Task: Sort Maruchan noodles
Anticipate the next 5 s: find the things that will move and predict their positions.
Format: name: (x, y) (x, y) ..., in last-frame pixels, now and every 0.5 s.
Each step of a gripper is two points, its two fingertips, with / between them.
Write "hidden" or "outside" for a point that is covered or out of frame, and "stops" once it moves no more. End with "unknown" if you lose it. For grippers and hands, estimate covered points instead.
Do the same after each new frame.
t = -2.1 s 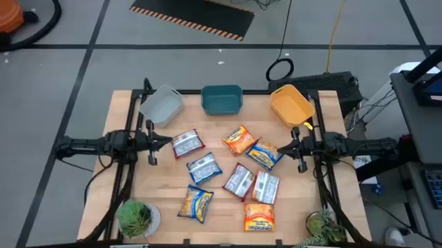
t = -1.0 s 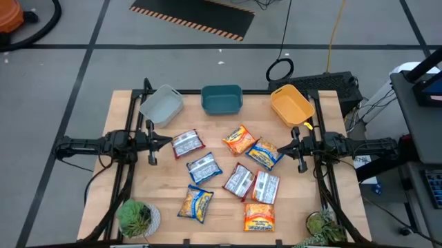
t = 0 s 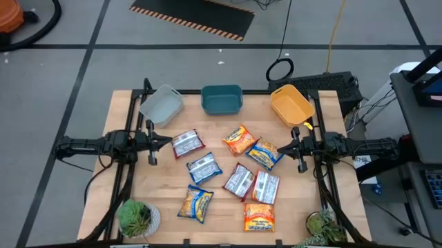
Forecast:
robot's left gripper: (173, 139)/(173, 140) (173, 139)/(173, 140) (173, 139)/(173, 140) (173, 139)/(173, 140) (172, 137)/(172, 138) (168, 133)/(168, 134) (167, 132)/(167, 133) (176, 129)/(176, 130) (184, 131)/(185, 132) (188, 133)/(188, 133) (188, 131)/(188, 132)
robot's right gripper: (277, 152)/(277, 152) (277, 152)/(277, 152) (277, 152)/(277, 152) (277, 152)/(277, 152) (278, 145)/(278, 145) (284, 132)/(284, 132) (267, 117)/(267, 117) (272, 132)/(273, 130) (276, 145)/(278, 141) (283, 152)/(285, 147) (285, 156)/(288, 150)

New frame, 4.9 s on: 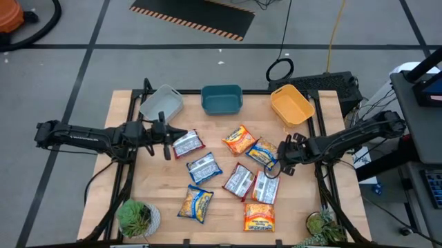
blue noodle packet: (264, 154) (264, 154) (264, 153) (262, 152) (259, 145) (260, 129) (258, 116) (261, 105) (269, 97) (277, 92) (275, 95)
robot's left gripper: (188, 131)/(188, 132) (188, 127)/(189, 132) (188, 127)/(189, 132) (187, 127)/(188, 131) (187, 129)/(188, 133) (186, 135)/(187, 139) (186, 150)/(186, 154) (189, 159)/(189, 163) (192, 161)/(192, 165) stops
robot's right gripper: (285, 156)/(287, 151) (281, 158)/(285, 151) (281, 156)/(283, 152) (279, 153)/(279, 153) (273, 140)/(273, 140) (270, 118)/(270, 118) (268, 106)/(268, 106) (273, 95)/(273, 95) (285, 86)/(285, 86) (291, 84)/(291, 84) (289, 85)/(289, 85)

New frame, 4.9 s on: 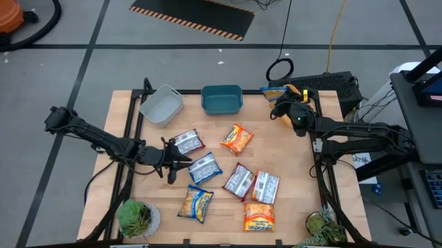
blue noodle packet: (274, 95) (278, 95) (282, 94) (287, 94) (288, 104) (289, 109) stops
robot's left gripper: (192, 161)/(193, 165) (192, 161)/(193, 165) (193, 160)/(193, 164) (193, 160)/(193, 164) (193, 163)/(193, 167) (193, 162)/(193, 167) (193, 156)/(194, 160) (194, 147)/(195, 151) (192, 158)/(193, 162) (192, 165)/(192, 169) (193, 164)/(193, 168)
robot's right gripper: (288, 86)/(288, 86) (302, 82)/(302, 82) (298, 86)/(298, 86) (297, 85)/(298, 85) (294, 84)/(299, 83) (283, 84)/(288, 82) (259, 101)/(263, 98) (244, 132)/(246, 128) (221, 159)/(223, 155) (219, 173)/(220, 167) (221, 176)/(223, 168)

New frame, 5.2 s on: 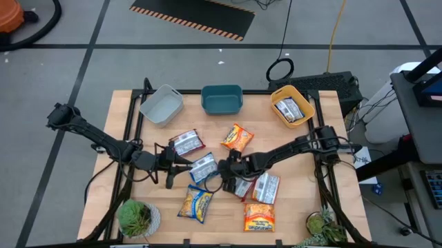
blue noodle packet: (204, 168) (203, 167) (203, 165) (214, 135) (228, 122) (242, 110) (246, 111) (229, 136) (220, 142) stops
robot's left gripper: (193, 164)/(193, 168) (192, 164)/(192, 168) (192, 166)/(192, 170) (192, 166)/(191, 170) (191, 167)/(191, 172) (192, 165)/(192, 169) (193, 159)/(193, 164) (195, 155)/(195, 166) (194, 142)/(197, 161) (202, 140)/(207, 160) (215, 138)/(223, 157)
robot's right gripper: (221, 175)/(223, 167) (218, 172)/(219, 166) (216, 159)/(216, 159) (221, 127)/(221, 127) (242, 109)/(242, 109) (252, 99)/(252, 99) (250, 106)/(250, 106) (232, 131)/(232, 131) (227, 131)/(227, 131) (227, 129)/(227, 129) (227, 128)/(227, 128)

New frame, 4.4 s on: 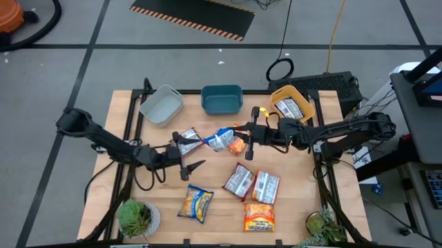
blue noodle packet: (220, 139) (218, 140) (215, 141) (216, 144) (218, 148) (218, 153) (219, 158) (220, 160) (223, 159) (223, 155) (223, 153)
robot's left gripper: (201, 141)/(206, 161) (213, 138)/(221, 158) (217, 138)/(225, 155) (218, 143)/(222, 151) (213, 144)/(218, 151) (211, 148)/(213, 152) (215, 153)/(214, 153) (216, 156)/(214, 154) (221, 154)/(218, 150) (223, 151)/(219, 148) (223, 149)/(219, 146)
robot's right gripper: (227, 129)/(227, 129) (227, 128)/(227, 128) (223, 131)/(223, 131) (223, 132)/(223, 132) (227, 133)/(228, 127) (238, 136)/(239, 129) (230, 136)/(232, 129) (237, 155)/(239, 144) (238, 160)/(240, 150) (235, 165)/(235, 154) (237, 164)/(236, 153)

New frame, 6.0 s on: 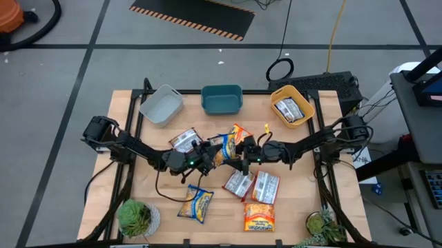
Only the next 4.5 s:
blue noodle packet: (223, 149) (222, 149) (223, 150) (222, 149) (222, 145) (218, 163) stops
robot's left gripper: (223, 145)/(219, 142) (223, 144)/(220, 142) (222, 144)/(220, 143) (222, 142)/(220, 143) (215, 132)/(214, 138) (207, 131)/(209, 140) (207, 133)/(213, 145) (200, 133)/(209, 152) (198, 139)/(202, 161) (198, 141)/(202, 163)
robot's right gripper: (223, 161)/(225, 150) (223, 159)/(224, 151) (223, 158)/(224, 152) (223, 156)/(224, 150) (224, 148)/(224, 142) (228, 136)/(228, 134) (227, 151)/(228, 145) (226, 165)/(227, 155) (215, 174)/(216, 164) (218, 172)/(220, 162)

